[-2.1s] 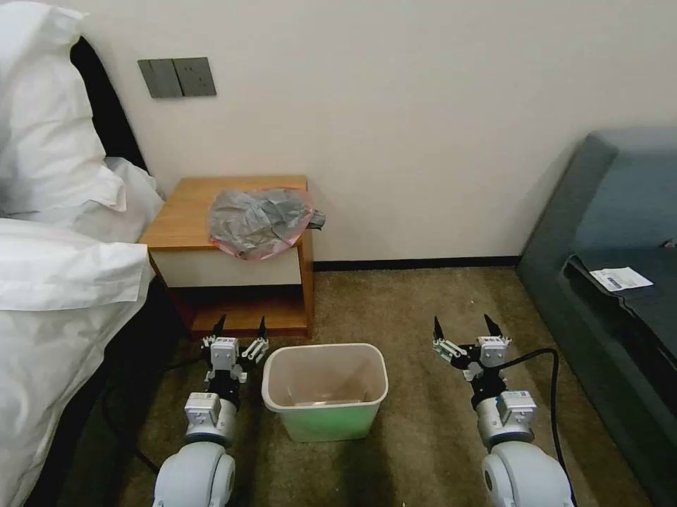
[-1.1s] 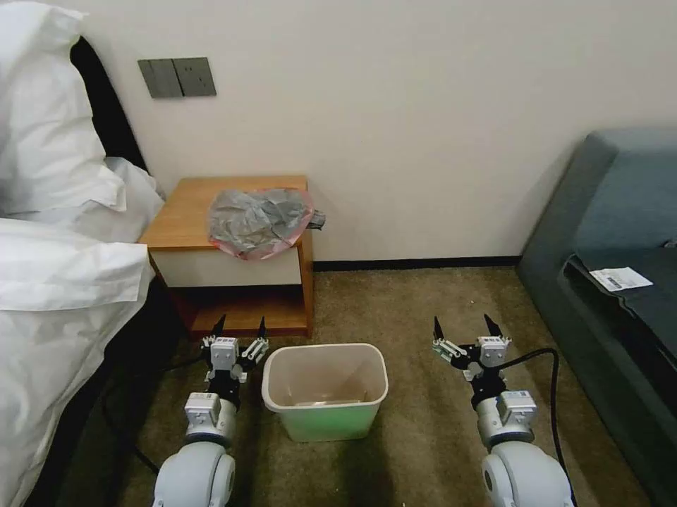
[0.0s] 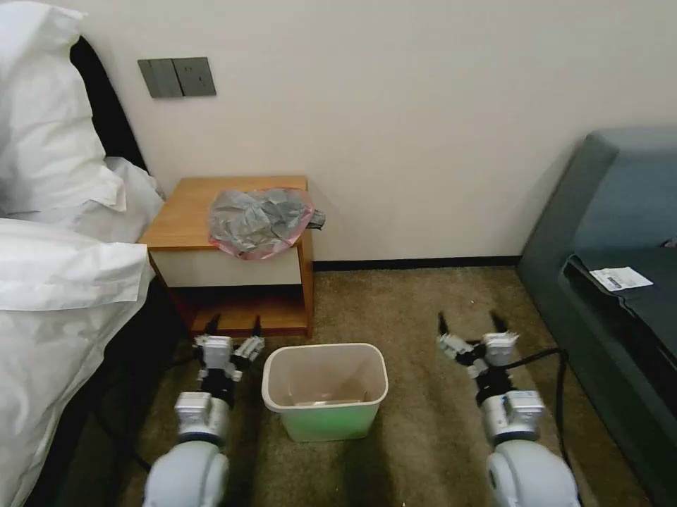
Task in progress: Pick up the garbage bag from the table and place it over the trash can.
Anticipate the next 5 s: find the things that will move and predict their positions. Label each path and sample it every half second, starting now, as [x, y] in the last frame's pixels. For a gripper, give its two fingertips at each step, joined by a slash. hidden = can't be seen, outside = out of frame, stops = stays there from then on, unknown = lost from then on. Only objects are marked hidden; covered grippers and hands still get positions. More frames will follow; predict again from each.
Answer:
gray garbage bag with pink rim: [262, 223] [262, 223] [262, 223] [262, 223] [262, 223] [262, 223] [262, 223] [263, 223] [266, 223] [272, 236] [280, 295]
robot's left gripper: [219, 315]/[259, 316] [113, 260]/[174, 255] [150, 289]/[205, 284] [165, 311]/[221, 308] [171, 321]/[225, 317] [187, 319]/[238, 317] [184, 328]/[236, 325] [181, 330]/[234, 325] [178, 337]/[230, 331] [140, 336]/[196, 327] [96, 333]/[155, 313]
robot's right gripper: [493, 313]/[443, 314] [543, 261]/[476, 265] [491, 243]/[436, 257] [424, 218]/[383, 240] [376, 202]/[346, 231] [342, 206]/[319, 238] [326, 200]/[305, 230] [321, 213]/[312, 226] [318, 214]/[318, 214] [328, 220]/[327, 220] [342, 296]/[342, 296]

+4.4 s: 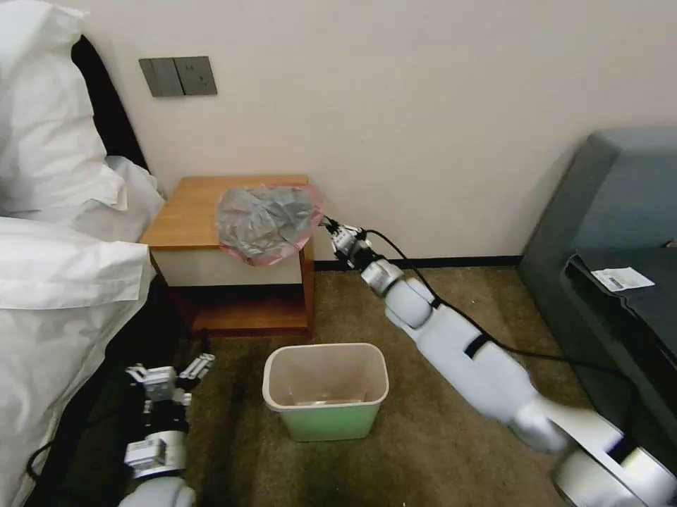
gray garbage bag with pink rim: [271, 224] [279, 285] [282, 336] [288, 377] [294, 380] [302, 388] [298, 387] [304, 389] [297, 389] stops
robot's left gripper: [152, 338]/[207, 330] [100, 331]/[159, 313] [99, 336]/[158, 315] [102, 341]/[161, 321] [112, 332]/[169, 314] [119, 326]/[176, 309] [129, 324]/[184, 309] [129, 323]/[185, 308] [148, 325]/[202, 312] [161, 325]/[213, 313] [201, 341]/[244, 325]
robot's right gripper: [324, 216]/[324, 216] [342, 285]/[342, 285] [335, 337]/[335, 337] [347, 349]/[346, 350] [368, 332]/[355, 356] [386, 330]/[368, 372] [387, 313]/[364, 353] [396, 316]/[373, 357] [387, 319]/[366, 359] [382, 328]/[368, 372] [395, 296]/[376, 344]

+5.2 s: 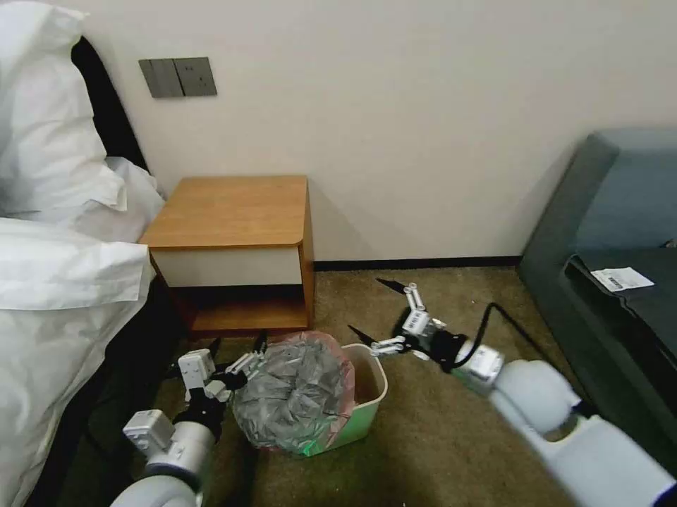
gray garbage bag with pink rim: [293, 392] [293, 392] [294, 392] [297, 393] [302, 398] [299, 400] [283, 376] [277, 355] [277, 344] stops
light green trash can: [325, 398] [325, 398] [325, 398] [325, 398] [325, 399] [322, 398] [308, 370] [303, 349] [303, 338] stops
robot's left gripper: [221, 339]/[266, 331] [241, 375]/[281, 372] [230, 385]/[275, 378] [245, 391]/[287, 383] [260, 397]/[284, 392] [267, 394]/[270, 393] [241, 353]/[243, 352] [232, 330]/[234, 329] [243, 333]/[245, 332] stops
robot's right gripper: [378, 280]/[350, 325] [383, 280]/[351, 320] [388, 274]/[353, 312] [388, 275]/[352, 312] [388, 276]/[352, 313] [388, 272]/[351, 310] [379, 270]/[333, 289] [338, 312]/[297, 331] [338, 315]/[301, 330] [327, 310]/[306, 318] [314, 320]/[314, 320]

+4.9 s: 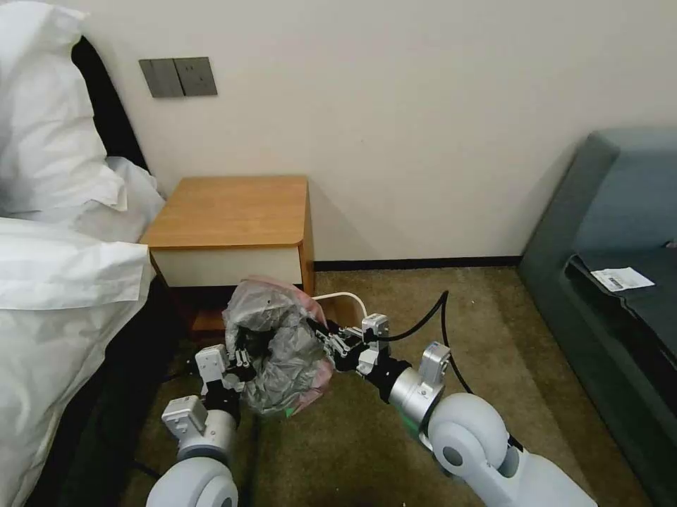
gray garbage bag with pink rim: [277, 344] [282, 344] [287, 341] [290, 334] [291, 327] [295, 323] [300, 322] [302, 321] [296, 320] [287, 318] [278, 324]
light green trash can: [301, 338] [300, 342] [297, 342] [290, 336] [288, 327] [293, 322] [298, 320] [299, 319] [292, 318] [284, 316] [276, 324]
robot's left gripper: [241, 332]/[243, 331] [244, 336]/[246, 335] [232, 338]/[234, 337] [228, 334]/[230, 334] [227, 325]/[229, 325] [237, 326]/[238, 325] [245, 328]/[246, 327] [249, 331]/[251, 329] [251, 330]/[252, 329] [243, 330]/[244, 329] [217, 327]/[219, 326]
robot's right gripper: [316, 319]/[311, 321] [317, 318]/[317, 318] [344, 296]/[344, 296] [360, 287]/[359, 287] [364, 295]/[364, 295] [364, 297]/[364, 297] [369, 293]/[368, 293] [375, 287]/[374, 287] [375, 295]/[375, 295] [380, 293]/[373, 297] [413, 280]/[382, 297]

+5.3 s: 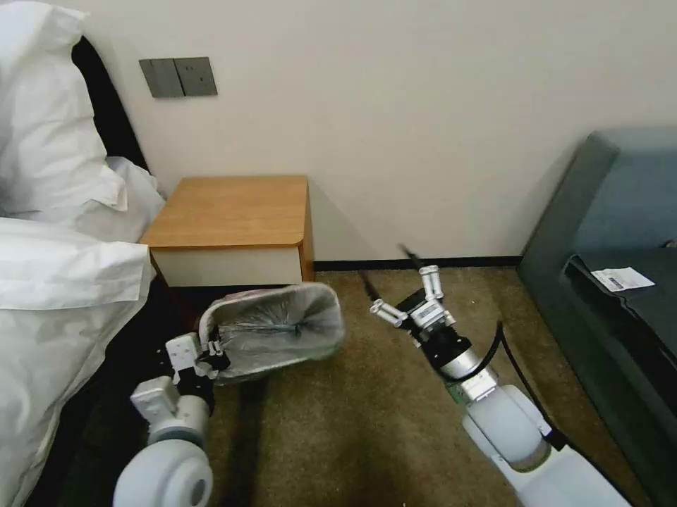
gray garbage bag with pink rim: [273, 332] [284, 339] [286, 340] [294, 344] [308, 357] [314, 359] [303, 356] [304, 361] [326, 378] [329, 388] [329, 389]
light green trash can: [272, 332] [285, 343] [288, 345] [296, 350] [310, 364] [315, 366] [304, 361] [304, 364] [323, 380] [327, 390] [328, 391]
robot's left gripper: [214, 325]/[216, 325] [232, 325]/[234, 325] [232, 325]/[234, 325] [240, 327]/[242, 327] [256, 342]/[258, 342] [262, 338]/[264, 339] [239, 334]/[241, 333] [232, 341]/[234, 341] [264, 367]/[266, 367] [271, 372]/[273, 372] [275, 380]/[276, 379]
robot's right gripper: [395, 250]/[359, 278] [325, 310]/[319, 322] [290, 339]/[290, 339] [294, 343]/[294, 343] [283, 346]/[283, 346] [290, 345]/[290, 345] [290, 340]/[290, 340] [314, 336]/[313, 336] [355, 272]/[353, 274] [419, 259]/[387, 268] [398, 282]/[349, 301]

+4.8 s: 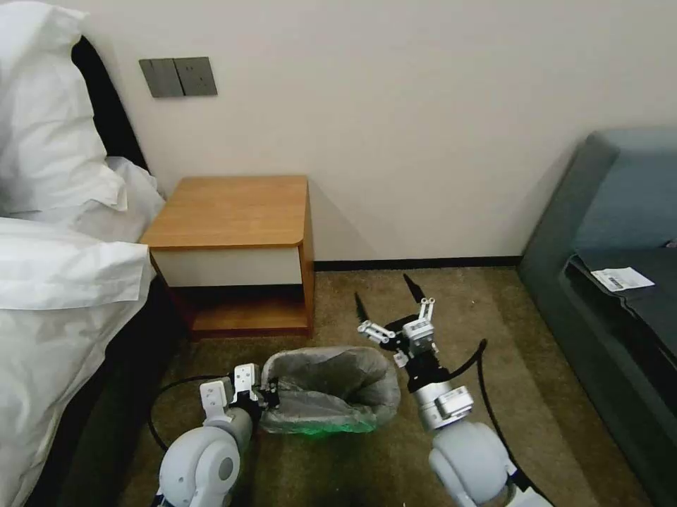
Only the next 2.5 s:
gray garbage bag with pink rim: [329, 390] [330, 388] [328, 380] [323, 372] stops
light green trash can: [328, 392] [329, 390] [327, 382] [325, 377] stops
robot's left gripper: [275, 377]/[277, 377] [277, 378]/[279, 378] [265, 377]/[289, 372] [251, 373]/[292, 366] [218, 322]/[261, 314] [211, 313]/[250, 307]
robot's right gripper: [408, 277]/[361, 293] [389, 286]/[340, 306] [385, 289]/[335, 310] [383, 289]/[333, 309] [407, 299]/[359, 309] [416, 301]/[368, 309]

